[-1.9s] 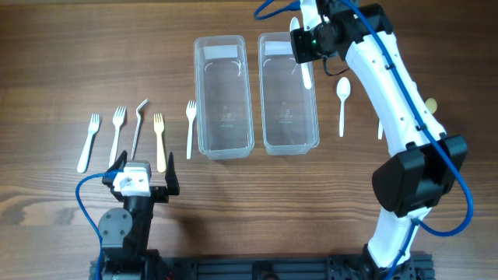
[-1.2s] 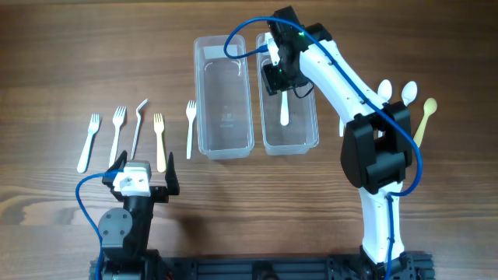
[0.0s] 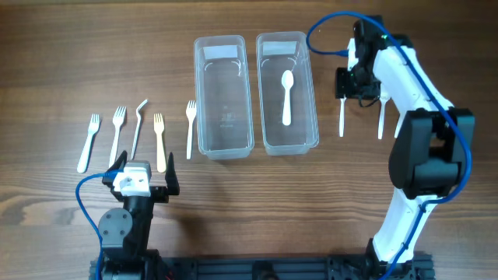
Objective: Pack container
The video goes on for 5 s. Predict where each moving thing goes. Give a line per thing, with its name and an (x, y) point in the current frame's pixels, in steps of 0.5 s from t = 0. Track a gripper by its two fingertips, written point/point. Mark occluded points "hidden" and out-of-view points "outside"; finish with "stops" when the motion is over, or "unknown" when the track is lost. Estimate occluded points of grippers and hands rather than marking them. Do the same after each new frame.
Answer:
white plastic spoon: (343, 103) (343, 103) (343, 65) (342, 28) (299, 64) (271, 89) stops
robot's right gripper: (338, 96)/(355, 96) (337, 104)/(349, 105) (348, 89)/(348, 89) (334, 23)/(335, 23) (283, 72)/(289, 71) (309, 57)/(330, 55) (397, 71)/(418, 76) (379, 105)/(400, 109) (374, 110)/(394, 113) (371, 110)/(390, 112) (379, 112)/(380, 112)

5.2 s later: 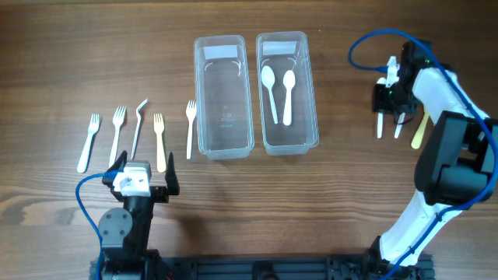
white plastic spoon: (381, 105) (384, 24) (288, 71) (281, 93) stops
white plastic spoon: (405, 107) (405, 107) (405, 107) (405, 107) (405, 107) (405, 107) (404, 107) (404, 107) (404, 107) (393, 40) (307, 57)
robot's right gripper: (381, 106)/(382, 107) (373, 21)/(373, 21) (288, 76)/(289, 76) (286, 69)/(306, 65) (405, 53)/(429, 59) (409, 102)/(426, 109) (400, 108)/(416, 114) (401, 103)/(414, 108) (403, 108)/(404, 109) (404, 24)/(405, 25) (292, 55)/(293, 55)

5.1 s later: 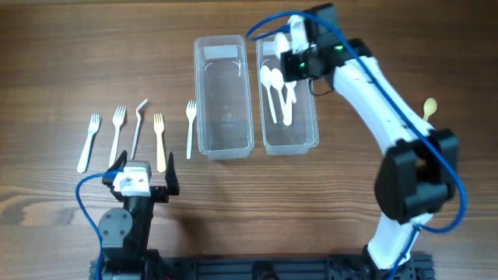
white plastic spoon: (286, 65) (283, 78) (279, 92) (279, 95) stops
yellow plastic spoon: (424, 122) (424, 122) (424, 122) (424, 122) (423, 122) (418, 85) (349, 56) (301, 71) (298, 96) stops
robot's right gripper: (285, 68)/(285, 67) (299, 61)/(319, 58) (435, 81)/(457, 90) (426, 119)/(444, 130) (424, 122)/(426, 123) (422, 96)/(424, 97) (333, 42)/(335, 42) (285, 75)/(288, 74) (295, 38)/(315, 35) (400, 19)/(442, 28) (411, 20)/(453, 30)

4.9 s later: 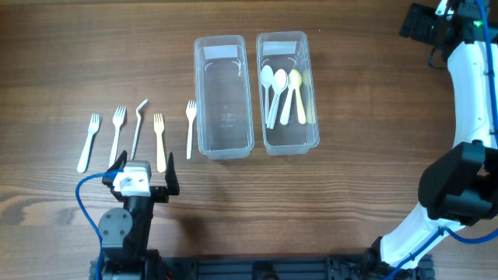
yellow plastic fork: (160, 142) (160, 142) (160, 142) (160, 142) (160, 142) (160, 142) (160, 142) (160, 142) (160, 142) (163, 143) (161, 124)
robot's left gripper: (126, 152)/(168, 153) (122, 150)/(165, 149) (103, 91)/(152, 90) (119, 54)/(163, 52) (144, 90)/(172, 88) (155, 104)/(180, 101) (160, 113)/(182, 110) (161, 127)/(180, 124) (153, 129)/(176, 124) (157, 139)/(172, 136) (163, 141)/(165, 141)

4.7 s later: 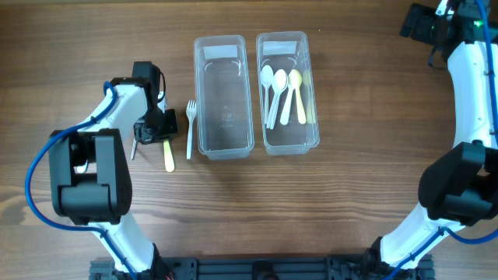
yellow plastic fork: (166, 143) (157, 108) (176, 69) (209, 78) (222, 89) (222, 102) stops
robot's left gripper: (165, 138)/(166, 138) (157, 113)/(158, 113) (177, 65)/(178, 64) (220, 69)/(221, 69) (216, 80)/(229, 79) (177, 62)/(189, 59) (119, 73)/(154, 56) (139, 89)/(154, 82) (171, 108)/(184, 104) (178, 112)/(187, 110) (181, 116)/(189, 114)

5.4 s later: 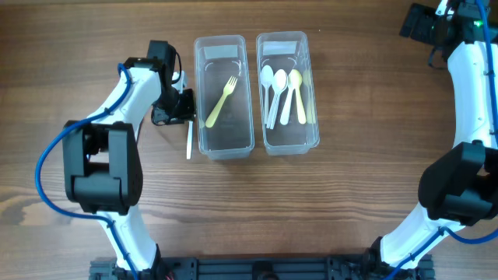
white plastic fork: (190, 127) (190, 127) (188, 128) (174, 128) (172, 114) (190, 72) (214, 80) (225, 97) (230, 104) stops
robot's left gripper: (185, 119)/(194, 117) (186, 123)/(196, 121) (181, 125)/(189, 124) (174, 124)/(175, 124) (171, 106)/(171, 106) (181, 60)/(182, 60) (215, 66)/(218, 66) (202, 68)/(226, 65) (128, 89)/(158, 82) (135, 108)/(152, 105) (129, 107)/(146, 104)

